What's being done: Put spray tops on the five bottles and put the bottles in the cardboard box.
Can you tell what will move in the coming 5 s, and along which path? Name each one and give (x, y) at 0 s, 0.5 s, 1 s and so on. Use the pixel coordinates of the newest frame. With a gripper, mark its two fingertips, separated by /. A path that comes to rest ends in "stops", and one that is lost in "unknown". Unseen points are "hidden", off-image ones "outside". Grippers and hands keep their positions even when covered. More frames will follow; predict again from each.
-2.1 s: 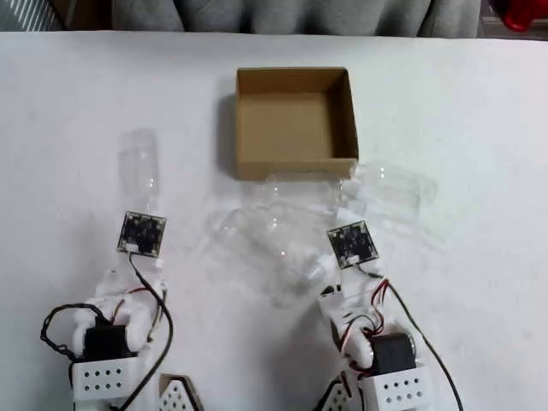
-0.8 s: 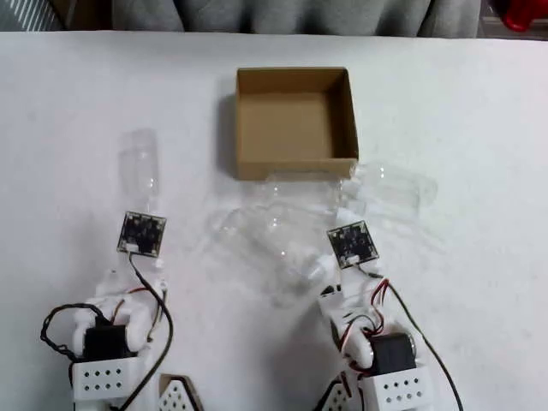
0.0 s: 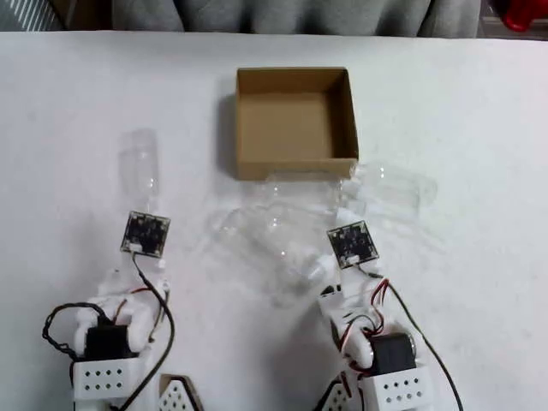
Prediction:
left gripper: (135, 248)/(146, 250) (101, 229)/(125, 231) (75, 199)/(111, 200) (68, 201)/(112, 198) (66, 204)/(118, 197) (90, 207)/(142, 203) (98, 209)/(151, 206) stops
right gripper: (342, 257)/(353, 254) (342, 257)/(353, 254) (342, 257)/(353, 254) (342, 257)/(353, 254) (342, 257)/(353, 254) (342, 257)/(353, 254) (355, 259)/(366, 257) (376, 261)/(387, 262) (391, 256)/(403, 257) (383, 218)/(397, 216) (375, 180)/(390, 176)

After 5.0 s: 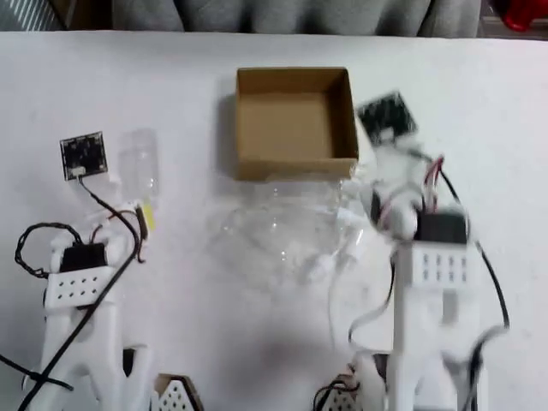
cardboard box: (296, 123) (296, 123) (291, 123) (281, 127) (273, 137) (265, 148) (258, 156) (257, 159) stops
clear plastic bottle: (261, 250) (261, 250) (261, 250) (257, 255) (245, 268) (234, 280) (218, 297) (209, 307) (200, 317) stops
clear plastic bottle: (298, 191) (298, 191) (298, 192) (296, 199) (292, 212) (288, 225) (285, 234) (284, 238) stops
clear plastic bottle: (299, 227) (299, 227) (298, 228) (297, 236) (295, 249) (292, 262) (290, 273) (289, 279) (289, 285) stops
white spray top: (317, 271) (317, 271) (317, 271) (319, 273) (324, 280) (330, 287) (335, 292) (339, 294) stops
right gripper: (375, 180)/(390, 176) (349, 131)/(371, 127) (335, 129)/(356, 126) (326, 144)/(344, 141) (320, 155)/(337, 155) (315, 167)/(331, 168) (311, 174)/(327, 176) (309, 178)/(325, 179) (307, 182)/(323, 183) (329, 204)/(347, 205) (352, 227)/(370, 227)

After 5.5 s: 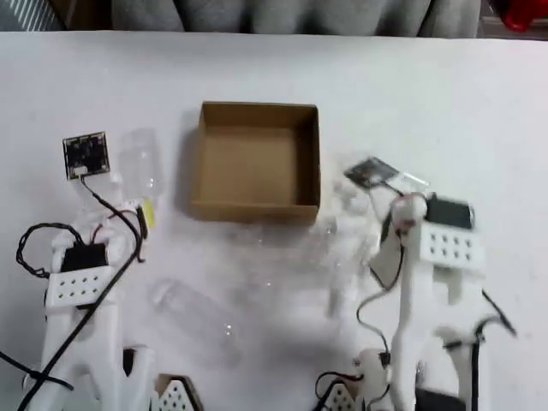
clear plastic bottle: (198, 320) (198, 320) (198, 320) (198, 320) (198, 320) (198, 320) (198, 320) (198, 319) (200, 315) (203, 302) (185, 274)
left gripper: (98, 205)/(148, 199) (100, 205)/(148, 202) (116, 214)/(153, 233) (170, 261)/(169, 312) (205, 304)/(190, 353) (214, 307)/(200, 355) (223, 309)/(210, 357) (222, 310)/(210, 355) (221, 312)/(209, 344) (215, 285)/(231, 317) (184, 257)/(215, 284)
right gripper: (375, 250)/(394, 248) (405, 291)/(424, 292) (409, 303)/(429, 304) (407, 301)/(427, 303) stops

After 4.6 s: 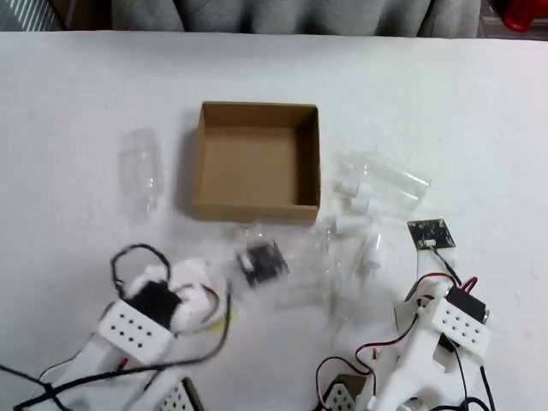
clear plastic bottle: (204, 299) (182, 273) (179, 281) (181, 289) (184, 288) (185, 288) (184, 288) (179, 279) (171, 276) (164, 276) (164, 276)
left gripper: (214, 280)/(235, 312) (182, 257)/(213, 283) (177, 268)/(208, 295) (176, 272)/(207, 298) (180, 269)/(212, 295) (188, 267)/(220, 296) (189, 268)/(220, 298) (183, 265)/(214, 292) (172, 260)/(203, 283) (163, 255)/(193, 276) (163, 255)/(193, 276)
right gripper: (403, 301)/(424, 302) (403, 301)/(424, 302) (403, 301)/(424, 302) (403, 301)/(423, 303) (402, 301)/(423, 303) (402, 301)/(423, 303) (402, 301)/(423, 303) (402, 301)/(423, 303) (400, 294)/(421, 295) (394, 283)/(417, 283) (379, 263)/(403, 264)

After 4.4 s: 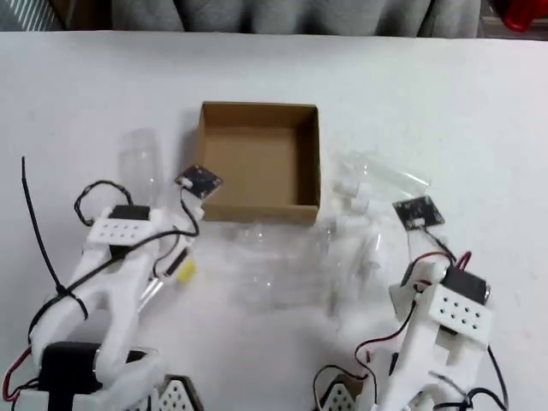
clear plastic bottle: (164, 276) (164, 276) (164, 276) (164, 276) (164, 276) (161, 253) (152, 189) (169, 170) (172, 174) (176, 179) (180, 184)
clear plastic bottle: (289, 285) (289, 285) (289, 285) (289, 285) (290, 289) (296, 310) (299, 318) stops
white spray top: (369, 256) (369, 256) (369, 256) hidden hidden hidden hidden (366, 116) (308, 97) (251, 78) (193, 58)
white spray top: (342, 295) (342, 295) (342, 295) (342, 295) (348, 297) (360, 300) (360, 300) (360, 300) hidden hidden hidden
left gripper: (163, 255)/(193, 276) (163, 255)/(193, 276) (163, 255)/(193, 276) (163, 255)/(193, 276) (163, 255)/(193, 276) (148, 242)/(184, 259) (139, 171)/(182, 179) (152, 153)/(204, 161) (155, 155)/(207, 164) (159, 157)/(210, 167) (163, 158)/(212, 170)
right gripper: (397, 287)/(420, 287) (382, 267)/(406, 268) (366, 247)/(392, 248) (361, 251)/(384, 253) (385, 236)/(399, 240) (401, 224)/(415, 226) (421, 176)/(441, 174) (350, 104)/(384, 104) (289, 88)/(324, 78) (229, 72)/(265, 52) (168, 56)/(205, 27)

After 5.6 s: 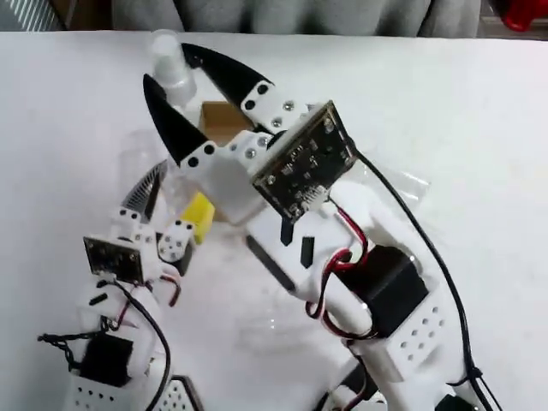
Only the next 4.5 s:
white spray top: (174, 75) (170, 92) (176, 60) (190, 49) (193, 65) (192, 85) (196, 107) (193, 148) (178, 175) (178, 158)
right gripper: (146, 74)/(181, 44) (143, 92)/(175, 63) (151, 58)/(186, 30) (166, 47)/(202, 21) (168, 62)/(204, 37) (168, 81)/(202, 57) (177, 102)/(203, 85) (178, 149)/(192, 141) (164, 185)/(176, 176) (170, 164)/(181, 157)

